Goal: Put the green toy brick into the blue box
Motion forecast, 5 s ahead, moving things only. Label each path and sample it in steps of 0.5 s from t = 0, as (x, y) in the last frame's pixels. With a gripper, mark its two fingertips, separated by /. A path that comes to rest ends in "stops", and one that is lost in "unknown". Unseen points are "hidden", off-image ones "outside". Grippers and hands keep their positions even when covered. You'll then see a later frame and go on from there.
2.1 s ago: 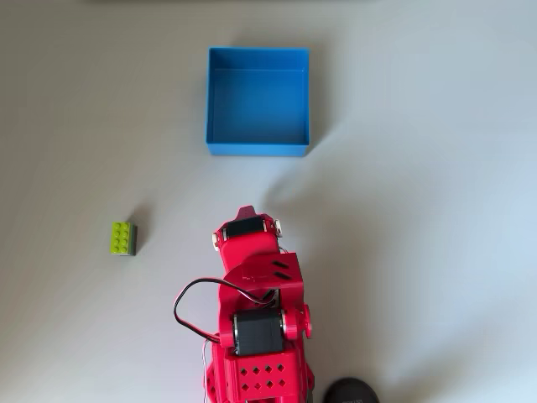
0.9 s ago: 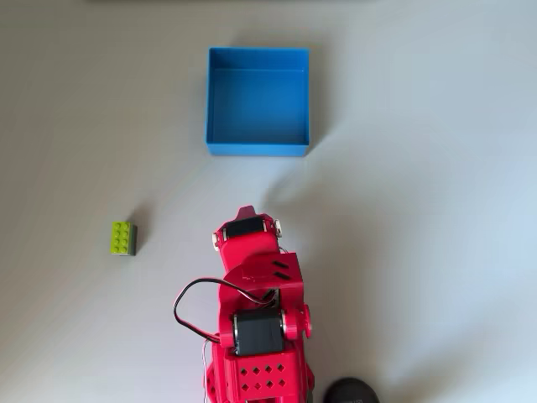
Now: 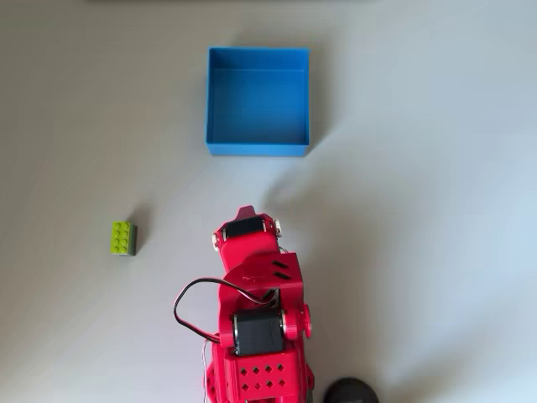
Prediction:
red robot gripper: (246, 207)/(248, 213) (229, 201)/(232, 208) (205, 190)/(209, 197) (160, 175)/(167, 184) (141, 193)/(152, 209) (130, 214)/(143, 243) (121, 221)/(131, 253) (121, 225)/(128, 254) (120, 224)/(124, 250) (109, 216)/(114, 241) (73, 178)/(79, 205)

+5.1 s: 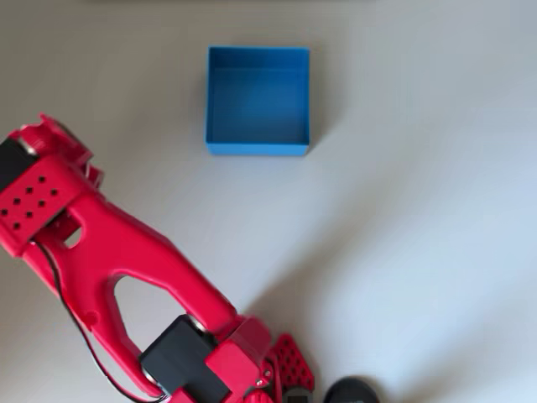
red robot gripper: (65, 170)/(71, 196) (129, 106)/(138, 133) (217, 67)/(228, 93) (257, 74)/(270, 97) (259, 92)/(276, 109) (258, 97)/(283, 107) (253, 98)/(284, 108) (242, 85)/(270, 99) (231, 84)/(247, 101) (227, 128)/(231, 138) (236, 160)/(239, 169)

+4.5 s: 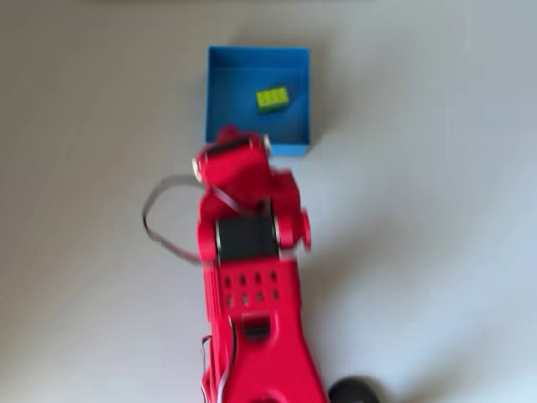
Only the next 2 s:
red robot gripper: (227, 128)/(231, 138) (236, 160)/(239, 169) (245, 193)/(247, 200) (247, 199)/(248, 207) (247, 199)/(248, 207)

